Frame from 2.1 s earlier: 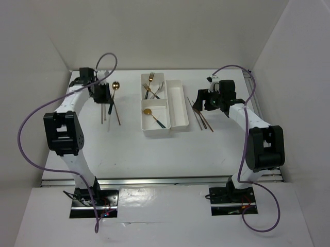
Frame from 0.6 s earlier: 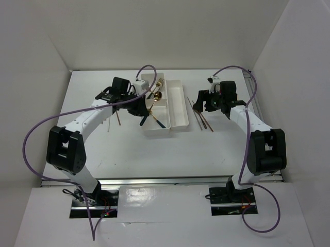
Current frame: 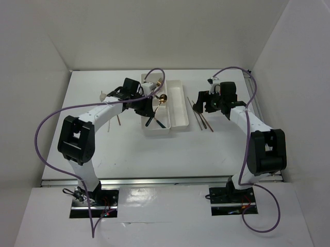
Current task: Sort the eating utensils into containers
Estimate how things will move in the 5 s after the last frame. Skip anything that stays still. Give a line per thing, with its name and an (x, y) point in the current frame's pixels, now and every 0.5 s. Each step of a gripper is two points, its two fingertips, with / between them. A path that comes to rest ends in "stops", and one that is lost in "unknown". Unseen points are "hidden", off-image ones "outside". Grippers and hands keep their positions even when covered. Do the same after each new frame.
dark wooden spoon: (200, 116) (200, 116) (200, 116) (200, 116) (200, 115) (200, 102) (176, 100) (156, 102) (158, 114) (156, 118) (154, 118)
robot's left gripper: (153, 115)/(154, 116) (151, 113)/(155, 115) (146, 88)/(151, 89) (135, 83)/(140, 85) (130, 84)/(136, 85) (129, 85)/(134, 86) (107, 88)/(123, 88) (93, 92)/(109, 89) (92, 96)/(108, 93) (98, 113)/(107, 112) (102, 106)/(105, 106)
robot's right gripper: (194, 108)/(204, 106) (194, 108)/(204, 106) (200, 115)/(204, 113) (202, 120)/(204, 120) (201, 118)/(202, 118) (201, 109)/(201, 109) (170, 85)/(170, 85) (157, 104)/(157, 104) (157, 116)/(161, 113) (156, 114)/(162, 110) (157, 109)/(163, 105)

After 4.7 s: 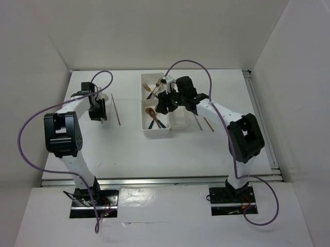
beige spoon: (104, 107) (104, 106) (104, 106) (103, 106) (104, 105) (105, 105) (105, 101) (118, 92) (143, 98) (156, 106) (158, 109)
robot's left gripper: (101, 120)/(106, 119) (102, 103)/(106, 103) (102, 105)/(107, 104) (101, 104)/(106, 103) (103, 102)/(107, 102) (106, 102)/(106, 102) (105, 99)/(105, 99) (116, 87)/(117, 87) (152, 97)/(153, 97) (160, 102)/(161, 103) (161, 105)/(162, 106)
robot's right gripper: (156, 110)/(163, 106) (158, 109)/(165, 104) (160, 107)/(167, 103) (162, 105)/(169, 101) (165, 104)/(171, 100) (165, 105)/(172, 101) (165, 105)/(171, 101) (167, 107)/(174, 103) (190, 97)/(202, 94) (203, 96)/(215, 95) (203, 96)/(216, 96)

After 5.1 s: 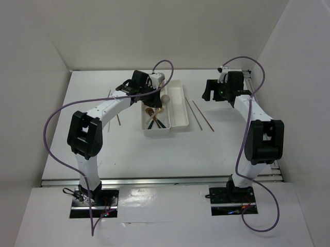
beige spoon: (158, 109) (154, 116) (154, 116) (157, 117) stops
copper chopstick: (203, 116) (203, 116) (203, 116) (203, 116) (203, 116) (203, 116) (203, 112) (201, 103) (190, 90) (173, 96) (171, 110)
robot's left gripper: (161, 105)/(161, 106) (159, 110)/(159, 110) (157, 110)/(158, 111) (152, 107)/(160, 110) (135, 76)/(146, 79) (120, 81)/(134, 84) (111, 82)/(124, 84) (109, 83)/(123, 84) (103, 95)/(119, 94) (99, 93)/(115, 91) (100, 93)/(116, 92)
robot's right gripper: (203, 96)/(216, 96) (204, 97)/(216, 96) (203, 97)/(215, 97) (203, 97)/(214, 97) (206, 118)/(212, 116) (208, 125)/(214, 122) (207, 121)/(208, 120) (207, 119)/(207, 119) (184, 88)/(184, 88) (175, 101)/(175, 101) (174, 103)/(181, 105)

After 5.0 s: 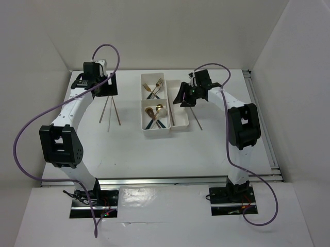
white chopstick: (110, 114) (110, 114) (110, 114) (107, 112) (105, 112) (105, 112) (105, 112) (108, 111) (111, 107) (107, 79) (137, 66)
robot's left gripper: (100, 93)/(116, 92) (102, 111)/(113, 111) (99, 110)/(110, 110) (98, 111)/(107, 110) (98, 111)/(106, 110) (97, 111)/(105, 111) (97, 124)/(105, 123) (104, 125)/(108, 124) (107, 123)/(108, 123) (105, 100)/(106, 100) (136, 83)/(137, 83)
robot's right gripper: (174, 103)/(181, 106) (186, 93)/(193, 95) (189, 95)/(196, 96) (191, 94)/(197, 96) (191, 94)/(197, 96) (191, 94)/(197, 96) (191, 96)/(197, 97) (191, 96)/(197, 98) (191, 96)/(197, 98) (192, 97)/(197, 97) (195, 96)/(200, 97)

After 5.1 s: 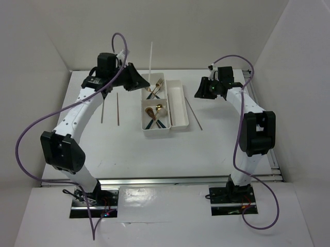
white chopstick: (151, 64) (171, 88) (169, 98) (169, 104) stops
silver chopstick: (194, 114) (194, 114) (194, 114) (194, 114) (194, 114) (194, 114) (194, 113) (197, 111) (196, 97) (184, 102) (172, 106)
robot's left gripper: (149, 85)/(149, 84) (170, 101)/(170, 100) (170, 109)/(171, 108) (171, 109)/(177, 105) (156, 76)/(166, 74) (107, 77)/(121, 75) (94, 82)/(109, 77) (91, 93)/(105, 87) (86, 101)/(100, 92) (87, 103)/(100, 94) (96, 105)/(108, 98)
robot's right gripper: (195, 96)/(201, 97) (200, 96)/(206, 96) (206, 96)/(212, 97) (208, 96)/(213, 97) (199, 121)/(204, 119) (197, 120)/(202, 117) (195, 118)/(198, 117) (198, 117)/(198, 117) (197, 86)/(197, 86) (180, 101)/(180, 101) (175, 101)/(180, 103)

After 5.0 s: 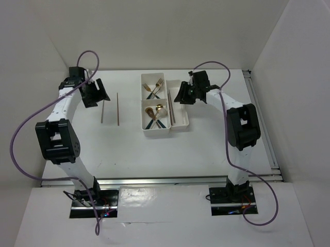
copper chopstick: (118, 109) (118, 109) (119, 109) (124, 102) (132, 83) (177, 77) (182, 92) (176, 101) (176, 104) stops
robot's left gripper: (98, 105)/(110, 99) (111, 115)/(123, 113) (116, 114)/(125, 113) (122, 113)/(122, 113) (129, 94)/(129, 94) (181, 85)/(181, 85) (182, 98)/(182, 98) (174, 104)/(178, 103) (172, 87)/(177, 85) (110, 84)/(117, 83) (96, 110)/(106, 110)
robot's right gripper: (175, 101)/(180, 102) (185, 90)/(190, 91) (190, 90)/(195, 91) (193, 89)/(198, 91) (197, 91)/(202, 92) (209, 90)/(214, 91) (212, 93)/(217, 95) (213, 93)/(218, 95) (211, 94)/(216, 95) (208, 96)/(215, 97) (207, 96)/(213, 97)

